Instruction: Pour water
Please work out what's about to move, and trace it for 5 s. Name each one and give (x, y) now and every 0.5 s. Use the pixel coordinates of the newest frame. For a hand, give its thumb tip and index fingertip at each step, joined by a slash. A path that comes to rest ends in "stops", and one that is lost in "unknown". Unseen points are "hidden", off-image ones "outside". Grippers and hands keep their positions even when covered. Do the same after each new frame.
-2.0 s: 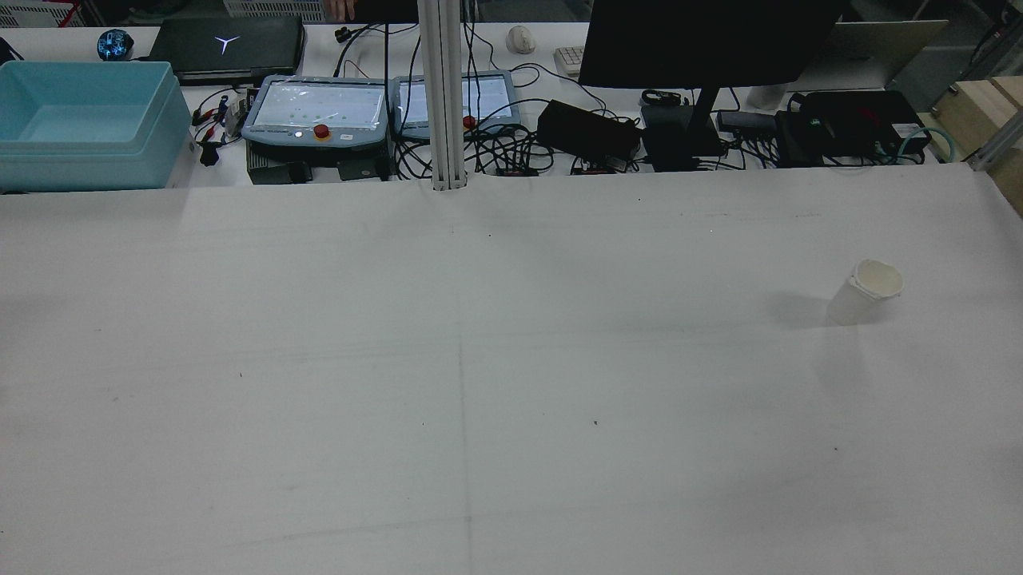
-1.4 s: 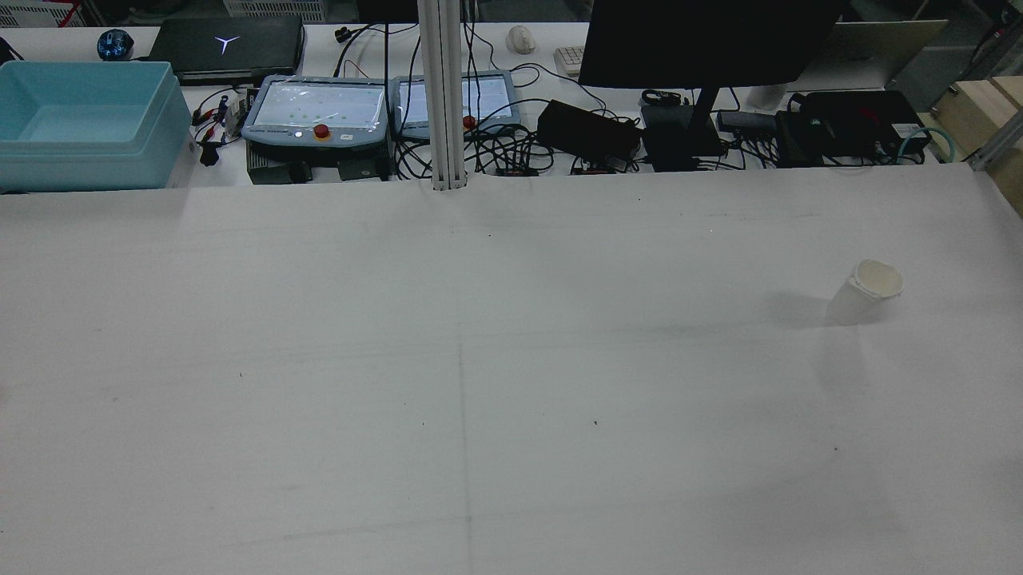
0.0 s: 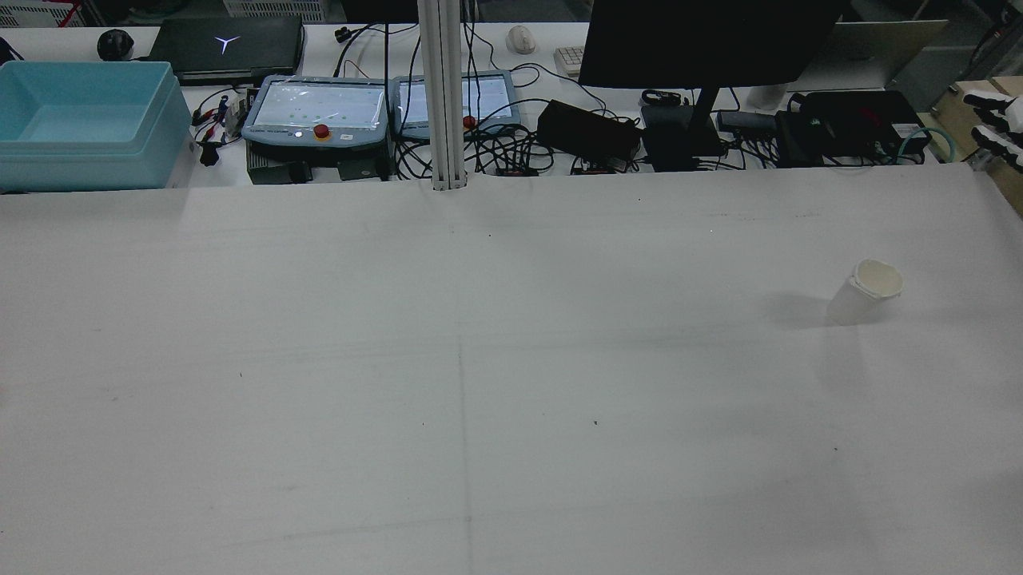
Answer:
right robot hand: (1015, 129)/(965, 97) (1009, 131)/(960, 100) (1002, 132)/(954, 102) (996, 134)/(948, 104) (996, 134)/(947, 104) (997, 137)/(951, 105) (997, 137)/(953, 105) (996, 136)/(956, 104) (999, 134)/(961, 104) (999, 139)/(966, 108) (957, 224)/(927, 174)

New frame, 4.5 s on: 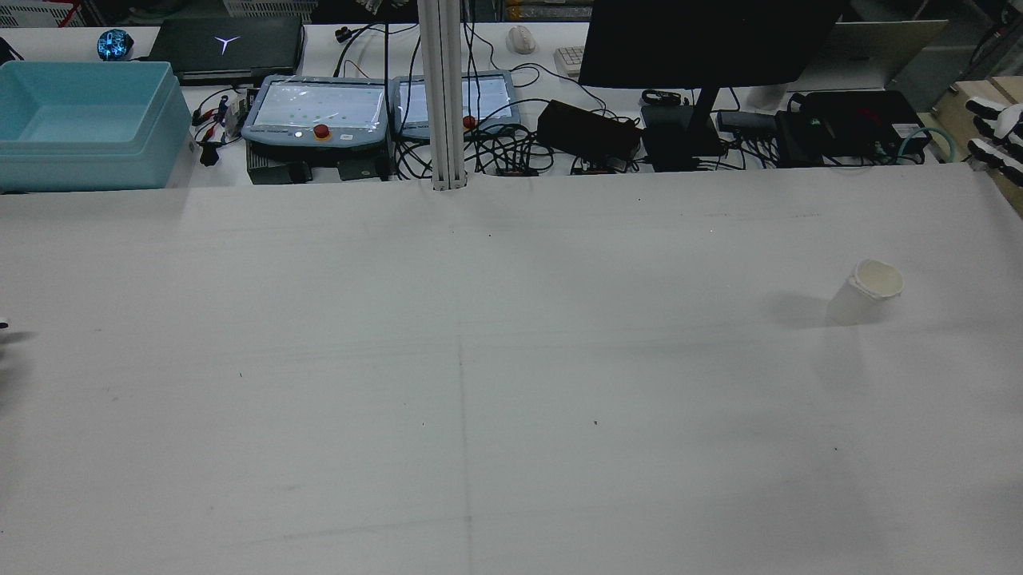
white paper cup: (865, 292) (865, 292) (865, 292) (865, 292) (861, 291) (845, 284) (828, 271) (838, 165) (754, 86) (592, 70) (501, 174)
beige cup: hidden hidden hidden hidden hidden hidden hidden (69, 331) (189, 327) (397, 320) (425, 304)
left robot hand: outside outside (0, 316)/(22, 281) outside outside outside outside (115, 363)/(152, 297) (228, 362)/(261, 303) (425, 360)/(450, 312) (456, 343)/(479, 294)
right robot hand: (1001, 136)/(967, 105) (958, 222)/(928, 172) (918, 306)/(891, 237) (927, 326)/(900, 243) (870, 320)/(852, 247) (831, 318)/(813, 256) (834, 302)/(800, 258) (840, 208)/(802, 162) (750, 138)/(715, 74) (585, 126)/(557, 35) (516, 216)/(475, 136)

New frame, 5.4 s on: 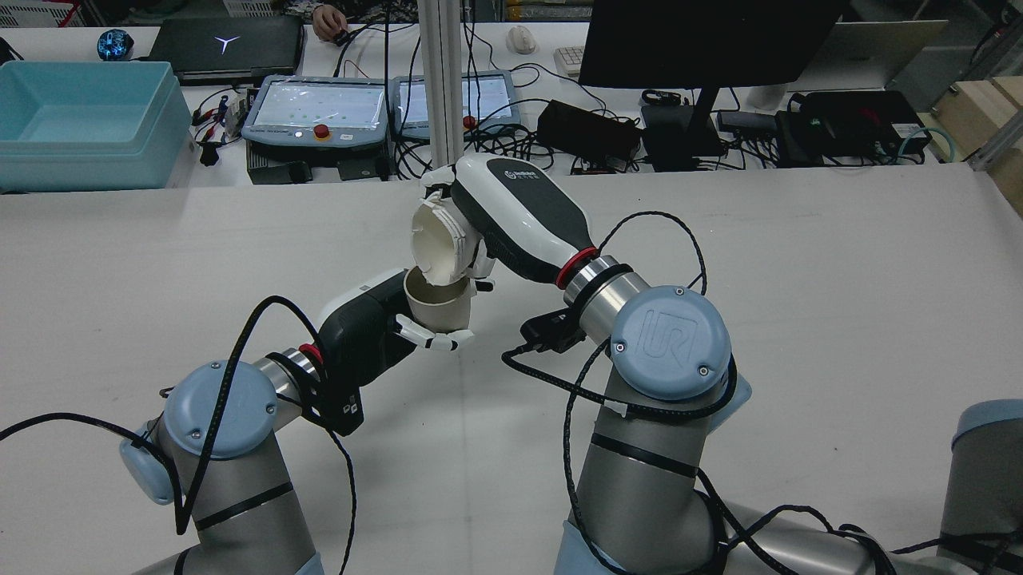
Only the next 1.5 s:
white paper cup: (446, 240) (445, 240) (705, 169) (948, 104)
beige cup: (438, 297) (437, 297) (233, 303) (43, 308)
left robot hand: (470, 335)/(492, 286) (470, 335)/(492, 286) (271, 336)/(302, 283) (86, 337)/(125, 280)
right robot hand: (468, 276)/(424, 203) (467, 276)/(422, 203) (695, 212)/(661, 157) (906, 152)/(884, 115)

